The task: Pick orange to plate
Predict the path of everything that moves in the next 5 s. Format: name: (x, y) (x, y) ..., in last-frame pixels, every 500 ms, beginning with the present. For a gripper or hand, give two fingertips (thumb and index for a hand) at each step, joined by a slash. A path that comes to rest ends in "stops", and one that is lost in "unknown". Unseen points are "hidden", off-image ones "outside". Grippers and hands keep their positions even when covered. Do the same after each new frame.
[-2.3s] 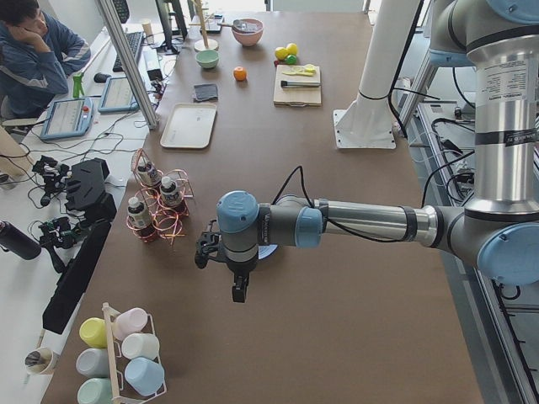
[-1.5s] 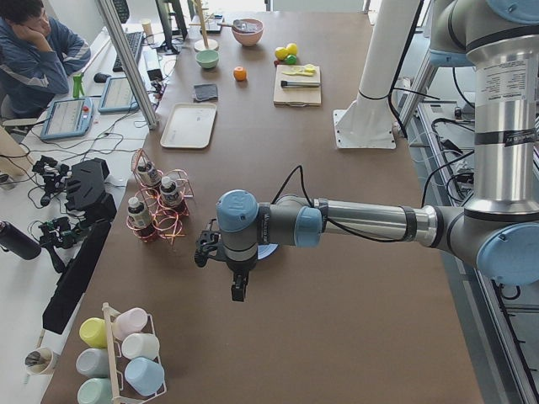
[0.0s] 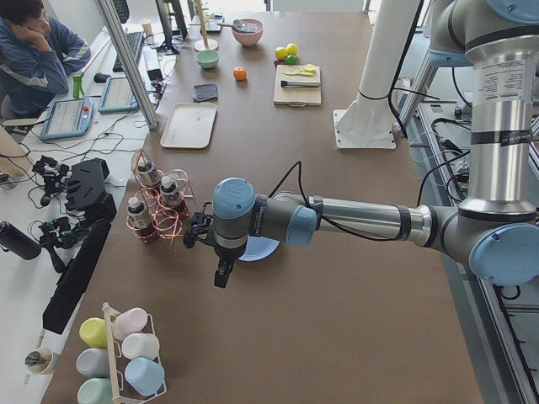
blue plate: (251, 238) (251, 238) (251, 238) (251, 237) (252, 233) (252, 231) (252, 231) (252, 231) (251, 223) (247, 204) (244, 184)
robot's left gripper: (223, 283)/(233, 254) (213, 272)/(226, 245) (209, 265)/(224, 239) (213, 265)/(226, 239) (221, 272)/(232, 247) (235, 276)/(244, 252) (240, 275)/(247, 254) (243, 270)/(248, 256) (244, 267)/(248, 258) (248, 254)/(248, 253) (238, 219)/(239, 218)
robot's right gripper: (265, 3)/outside (264, 3)/outside (259, 2)/outside (258, 5)/outside (257, 14)/(257, 6) (254, 24)/(254, 16) (252, 31)/(253, 24) stops

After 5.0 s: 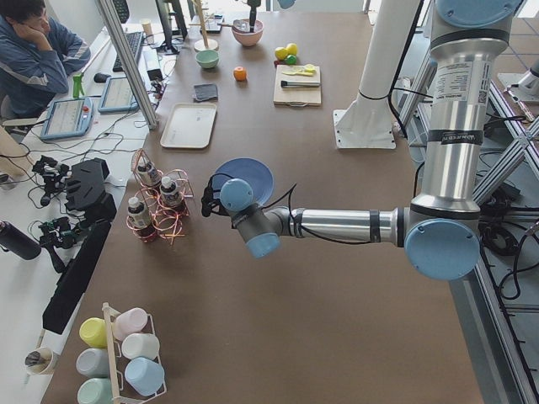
blue plate: (243, 183) (249, 155) (254, 128) (256, 122) stops
hand on the left: (16, 26)/(8, 22) (15, 25)/(8, 21) (14, 25)/(7, 20) (14, 24)/(6, 19) (14, 24)/(5, 18) (13, 24)/(5, 17) (15, 25)/(9, 18) (18, 27)/(18, 20) (20, 28)/(22, 22) (20, 29)/(24, 23) (30, 26)/(29, 20)
robot's left gripper: (238, 214)/(238, 213) (244, 166)/(244, 165) (254, 143)/(254, 142) (256, 138)/(256, 138) (254, 139)/(254, 132) (235, 161)/(238, 143) (214, 202)/(223, 179) (214, 241)/(226, 213) (224, 254)/(235, 226) (228, 257)/(239, 228) (229, 258)/(239, 229)
robot's right gripper: (251, 32)/(252, 24) (251, 32)/(252, 24) (251, 32)/(252, 25) (251, 33)/(252, 25) (251, 33)/(252, 25) (251, 35)/(252, 27) (246, 45)/(247, 37) (240, 58)/(242, 49) (236, 70)/(238, 61) (238, 76)/(239, 66) (239, 78)/(240, 69)

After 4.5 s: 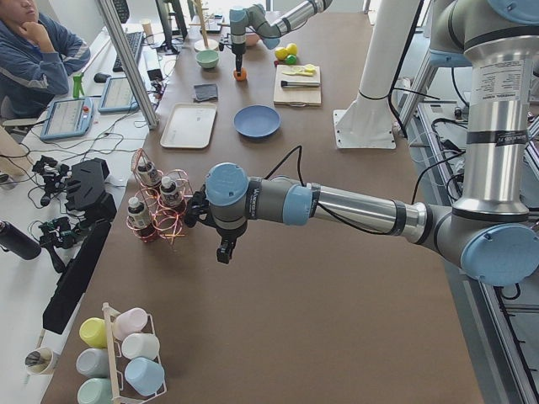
orange: (240, 73) (240, 73) (246, 87) (252, 103) (257, 116) (257, 120) stops
hand on the left: (20, 29)/(24, 23) (30, 26)/(29, 20) (28, 27)/(27, 19) (26, 28)/(25, 19) (23, 29)/(21, 20) (17, 29)/(14, 22) stops
robot's left gripper: (228, 257)/(239, 228) (229, 258)/(239, 229) (230, 259)/(240, 230) (230, 260)/(240, 231) (233, 263)/(242, 234) (235, 264)/(244, 235) (242, 278)/(250, 249) (252, 301)/(257, 270) (257, 306)/(261, 275) stops
robot's right gripper: (238, 76)/(239, 66) (239, 78)/(240, 69) (236, 80)/(238, 73) (243, 103)/(249, 95) (253, 122)/(259, 114) (253, 125)/(259, 116) (244, 114)/(251, 103) (235, 77)/(239, 66) (243, 38)/(242, 29) (260, 10)/(258, 2) (267, 2)/outside

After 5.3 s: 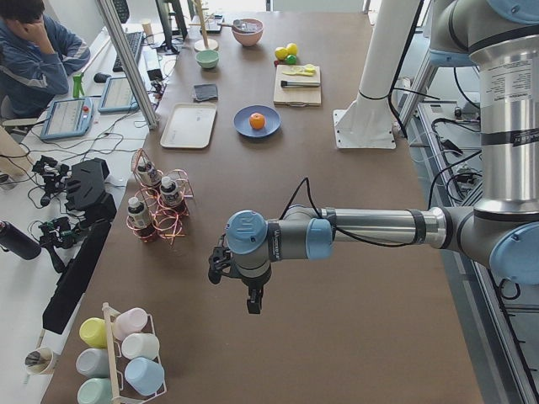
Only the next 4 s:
hand on the left: (18, 29)/(14, 22) (18, 29)/(15, 22) (18, 29)/(16, 22) (20, 29)/(18, 22) (25, 30)/(24, 20) (27, 30)/(26, 19) (23, 28)/(22, 19) (34, 40)/(35, 34) (62, 68)/(68, 68)
hand on the right: (42, 18)/(33, 23) (42, 18)/(33, 23) (43, 18)/(33, 23) (43, 19)/(34, 23) (45, 20)/(36, 22) (45, 20)/(37, 21) outside outside (67, 71)/(73, 79)

